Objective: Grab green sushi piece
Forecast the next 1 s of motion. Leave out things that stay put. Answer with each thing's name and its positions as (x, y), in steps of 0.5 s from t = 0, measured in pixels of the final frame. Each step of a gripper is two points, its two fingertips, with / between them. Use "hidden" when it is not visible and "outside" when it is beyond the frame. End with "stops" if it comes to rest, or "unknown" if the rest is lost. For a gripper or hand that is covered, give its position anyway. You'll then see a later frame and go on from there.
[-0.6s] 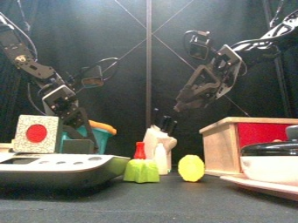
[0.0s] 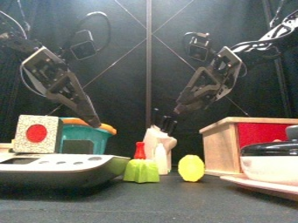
left gripper: (96, 127)/(100, 125) (87, 144)/(93, 142) (78, 152)/(89, 149)

